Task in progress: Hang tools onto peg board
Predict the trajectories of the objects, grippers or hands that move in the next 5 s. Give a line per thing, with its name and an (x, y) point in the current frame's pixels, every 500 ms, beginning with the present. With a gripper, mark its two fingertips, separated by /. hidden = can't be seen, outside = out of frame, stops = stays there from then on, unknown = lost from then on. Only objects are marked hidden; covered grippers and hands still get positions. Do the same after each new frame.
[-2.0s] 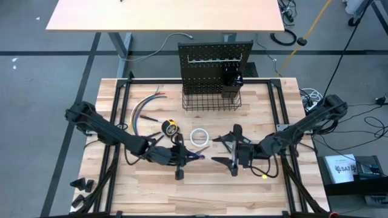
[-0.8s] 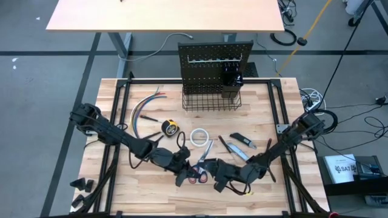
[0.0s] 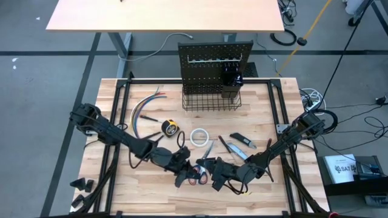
red and blue scissors: (202, 167) (204, 168) (217, 150) (232, 109) (239, 78) (243, 77) (239, 75) (236, 77) (232, 78) stops
robot's left gripper: (201, 175)/(201, 178) (195, 171)/(193, 176) (183, 151)/(182, 157) (184, 144)/(184, 151) (171, 135)/(171, 141) (172, 136)/(171, 143) stops
robot's right gripper: (197, 160)/(196, 161) (198, 163)/(198, 163) (209, 147)/(209, 146) (235, 99)/(235, 98) (235, 73)/(235, 73) (236, 72)/(237, 72) (232, 71)/(232, 71) (228, 74)/(229, 73) (227, 74)/(233, 72) (233, 73)/(242, 69) (238, 77)/(248, 71)

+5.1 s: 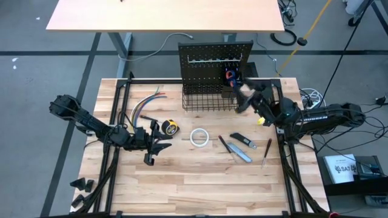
grey utility knife: (239, 152) (239, 152) (239, 152) (239, 152) (239, 152) (239, 152) hidden (238, 152) (236, 152) (233, 152) (228, 149)
black and red screwdriver: (227, 149) (227, 149) (227, 149) (227, 149) (227, 149) (227, 149) (226, 150) (224, 151) (221, 156) (218, 164) (216, 171)
robot's left gripper: (172, 138)/(172, 145) (173, 139)/(172, 146) (182, 146)/(182, 153) (189, 142)/(191, 148) (192, 146)/(193, 153) (192, 149)/(192, 156) (190, 156)/(189, 163) (190, 156)/(189, 163) (190, 155)/(190, 162) (187, 147)/(188, 153) (179, 140)/(179, 146)
robot's right gripper: (234, 84)/(242, 76) (218, 124)/(219, 113) (213, 151)/(213, 139) (215, 151)/(218, 141) (219, 153)/(222, 143) (220, 154)/(225, 144) (238, 156)/(243, 146) (240, 155)/(244, 145) (241, 154)/(243, 149) (241, 155)/(242, 151) (228, 156)/(229, 151)

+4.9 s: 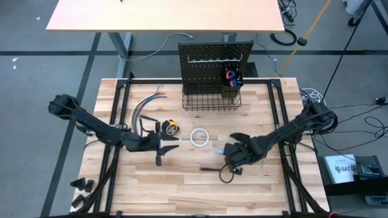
grey utility knife: (231, 153) (216, 135) (201, 118) (198, 97) (206, 96) (206, 102) stops
black and red screwdriver: (215, 170) (219, 179) (222, 188) (229, 196) (237, 199) (243, 199) (248, 200) (252, 201) hidden hidden hidden
robot's right gripper: (232, 157)/(233, 152) (211, 149)/(212, 144) (199, 121)/(201, 116) (200, 99)/(202, 95) (207, 98)/(209, 91) (204, 99)/(207, 87) (221, 145)/(224, 133) (249, 188)/(258, 180) (255, 207)/(264, 199) (254, 211)/(261, 205) (256, 200)/(257, 199)

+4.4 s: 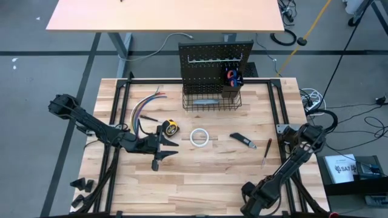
robot's right gripper: (254, 211)/(261, 204) (257, 205)/(258, 204) (248, 173)/(248, 172) (240, 153)/(240, 152) (236, 149)/(238, 146) (233, 141)/(236, 136) (240, 136)/(245, 128) (243, 140)/(247, 133) (237, 140)/(240, 132) (241, 139)/(244, 131) (240, 141)/(245, 131)

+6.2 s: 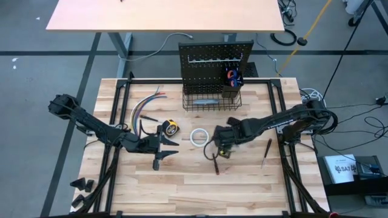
black utility knife: (229, 133) (198, 114) (195, 97) (202, 93) hidden (200, 108) stops
black and red screwdriver: (215, 160) (208, 160) (204, 159) stops
robot's left gripper: (179, 145)/(179, 152) (179, 145)/(179, 152) (179, 145)/(179, 152) (179, 145)/(178, 152) (179, 145)/(178, 152) (178, 145)/(177, 152) (168, 138)/(169, 144) (170, 129)/(172, 133) (170, 127)/(174, 131) (168, 121)/(173, 128) (164, 122)/(170, 128)
robot's right gripper: (221, 141)/(223, 136) (191, 116)/(193, 111) (191, 97)/(193, 93) (199, 92)/(200, 88) (200, 101)/(203, 89) (197, 108)/(199, 95) (206, 154)/(209, 139) (220, 158)/(228, 145) stops

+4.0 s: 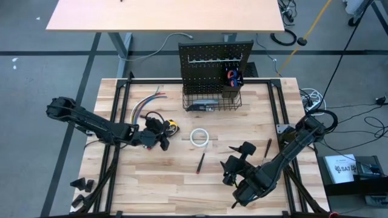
yellow and black tape measure: (170, 128) (170, 128) (170, 128) (176, 133) (182, 142) stops
white tape roll: (199, 137) (199, 137) (199, 137) (199, 137) (199, 137) (199, 137) (199, 137) (200, 137) (202, 137) (206, 140) (206, 152)
black and red screwdriver: (159, 139) (159, 139) (159, 139) (162, 140) (165, 142) (169, 145) (172, 147) stops
robot's left gripper: (170, 127)/(174, 131) (168, 121)/(173, 128) (164, 122)/(170, 128) (172, 129)/(176, 137) (176, 135)/(177, 145) (179, 141)/(179, 152) (173, 140)/(174, 150) (173, 140)/(174, 150) (173, 140)/(175, 150) (177, 138)/(179, 149) (180, 151)/(178, 163)
robot's right gripper: (221, 160)/(230, 146) (221, 160)/(229, 146) (221, 161)/(229, 147) (221, 160)/(229, 146) (221, 160)/(229, 146) (214, 164)/(220, 151) (204, 161)/(206, 148) (196, 151)/(197, 138) (202, 148)/(203, 141) (207, 148)/(207, 147) (202, 166)/(202, 164)

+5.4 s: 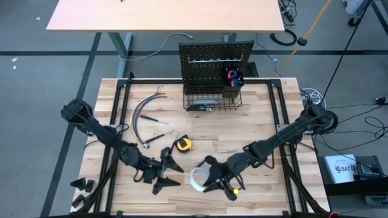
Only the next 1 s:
robot's left gripper: (183, 172)/(180, 184) (194, 175)/(189, 187) (193, 178)/(189, 186)

